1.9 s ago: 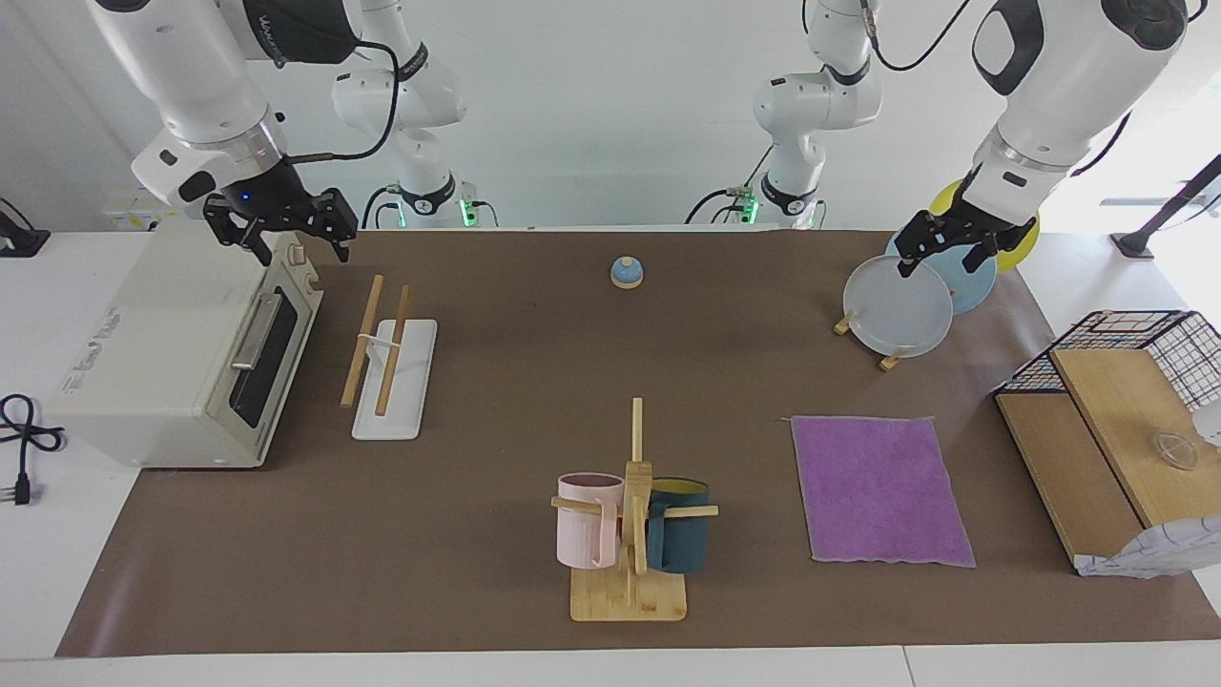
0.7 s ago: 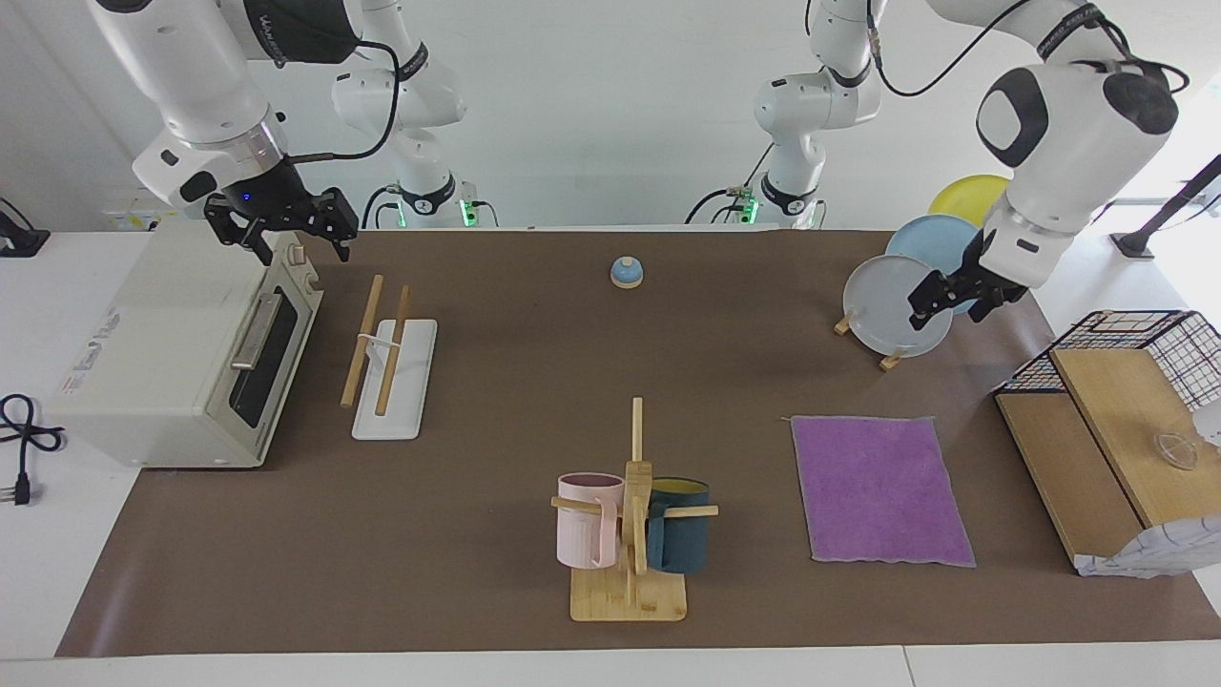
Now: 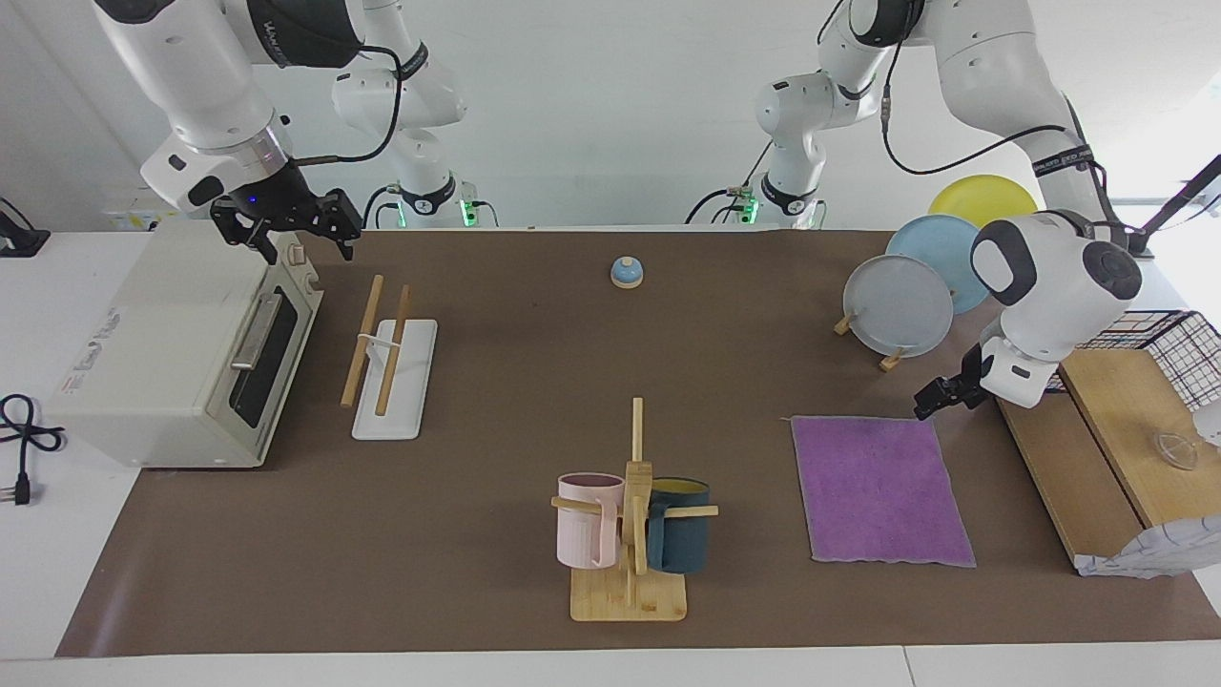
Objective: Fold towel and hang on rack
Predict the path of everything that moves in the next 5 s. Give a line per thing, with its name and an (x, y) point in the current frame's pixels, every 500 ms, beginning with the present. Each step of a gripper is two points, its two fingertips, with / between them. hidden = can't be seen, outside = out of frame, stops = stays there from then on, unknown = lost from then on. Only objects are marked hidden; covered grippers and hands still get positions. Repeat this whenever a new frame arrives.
purple and gray towel: (879, 489) (879, 489) (879, 489) (879, 489) (879, 490) (855, 487) (837, 481) stops
robot's left gripper: (910, 432)/(951, 420) (915, 433)/(950, 423) (924, 432)/(932, 429) (928, 431)/(929, 430) (937, 435)/(938, 435) (848, 419)/(849, 419) (801, 409)/(815, 412) (839, 396)/(892, 403) (841, 433)/(888, 439) (831, 438)/(875, 445) (836, 442)/(862, 446)

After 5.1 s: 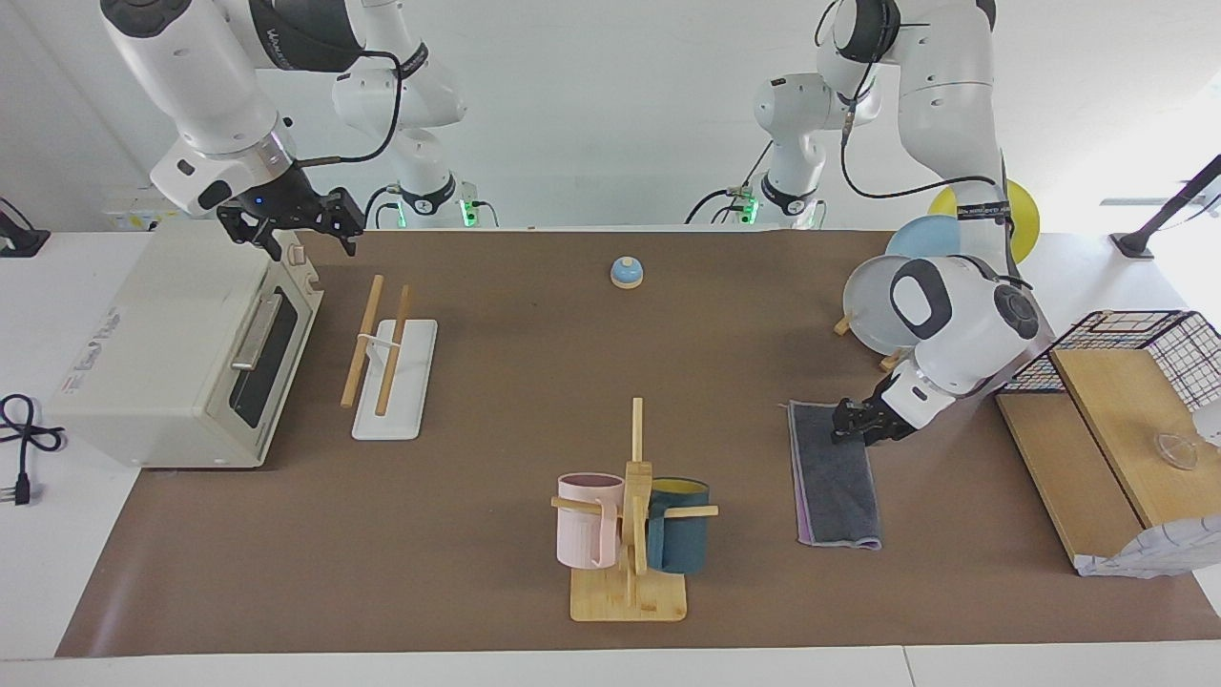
purple and gray towel: (834, 475) (836, 475) (839, 470) (801, 390) (710, 331) (641, 307) (622, 307) (626, 303) (626, 305) (598, 320) (570, 336)
robot's left gripper: (836, 442)/(862, 446) (845, 444)/(849, 445) (855, 440)/(858, 440) (818, 389)/(820, 386) (721, 317)/(721, 313) (653, 302)/(652, 298) (644, 294)/(642, 290) stops
robot's right gripper: (279, 254)/(348, 250) (281, 252)/(349, 248) (282, 252)/(350, 248) (282, 251)/(350, 247) (325, 253)/(382, 253) (484, 238)/(511, 258) (575, 244)/(587, 273) (602, 273)/(610, 303) (621, 283)/(628, 304) (629, 295)/(629, 296) (613, 297)/(614, 298)

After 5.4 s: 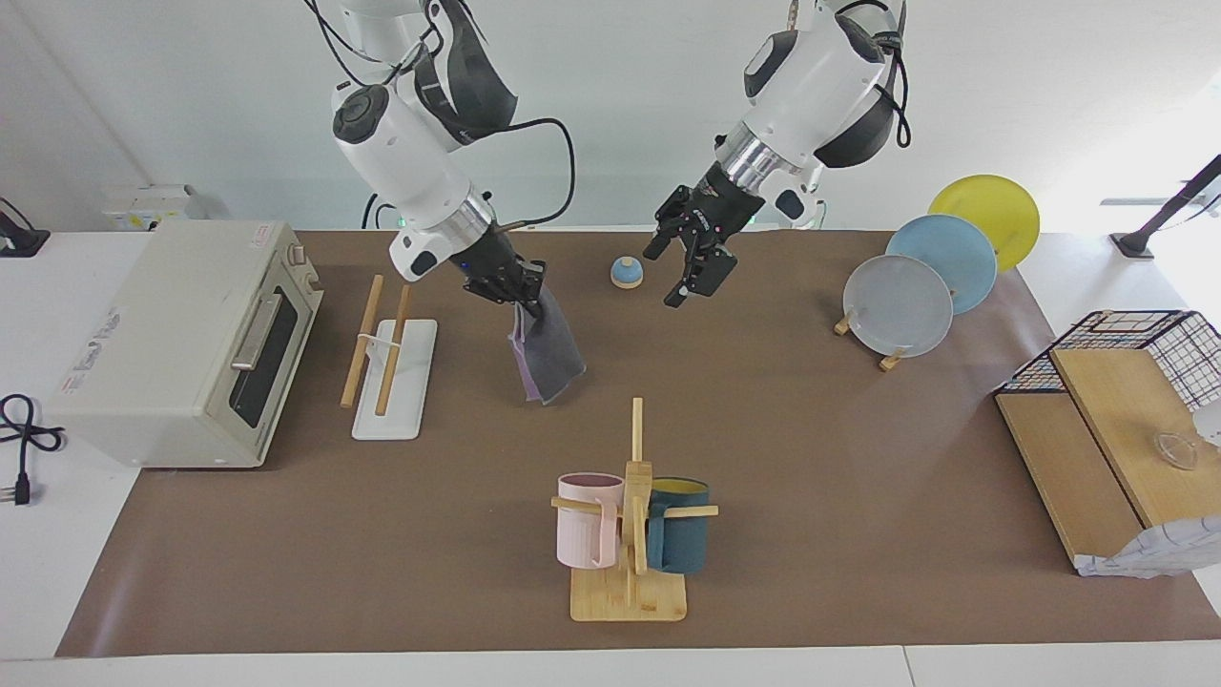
purple and gray towel: (546, 349) (508, 344) (421, 355) (385, 345) stops
robot's left gripper: (668, 305)/(647, 263) (774, 321)/(771, 281) (882, 330)/(904, 306) (910, 303)/(962, 290) (895, 288)/(953, 280) stops
robot's right gripper: (534, 314)/(535, 314) (438, 321)/(440, 321) (373, 328)/(374, 327) (339, 325)/(340, 325) (332, 329)/(350, 324) (305, 328)/(361, 315) (267, 304)/(331, 290) (238, 271)/(310, 259) (253, 255)/(324, 249) stops

